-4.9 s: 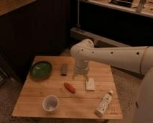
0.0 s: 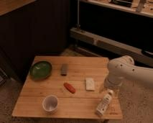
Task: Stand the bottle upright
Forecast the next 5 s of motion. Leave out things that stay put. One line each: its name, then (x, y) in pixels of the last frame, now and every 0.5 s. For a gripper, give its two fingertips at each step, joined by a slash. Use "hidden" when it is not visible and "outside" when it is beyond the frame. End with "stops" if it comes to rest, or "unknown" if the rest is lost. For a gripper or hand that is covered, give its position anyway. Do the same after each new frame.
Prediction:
robot's right gripper: (100, 91)/(115, 94) (100, 92)/(116, 95) (101, 94)/(116, 97) (100, 90)/(115, 93) (101, 89)/(115, 92) (102, 88)/(116, 92) (103, 88)/(117, 92) (105, 87)/(118, 92) (104, 88)/(118, 92) (105, 89)/(118, 94) (105, 89)/(118, 93)

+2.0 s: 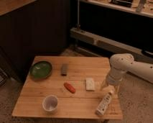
robot's right gripper: (101, 89)/(115, 92) (102, 88)/(116, 92) (103, 88)/(117, 92) (105, 87)/(118, 92) (104, 88)/(118, 92) (105, 89)/(118, 94) (105, 89)/(118, 93) (105, 90)/(118, 94) stops

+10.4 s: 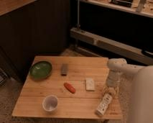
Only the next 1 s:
white labeled bottle: (104, 104) (106, 106) (109, 107)
robot's right gripper: (103, 92)/(116, 95) (105, 93)/(112, 94) (108, 93)/(109, 94)

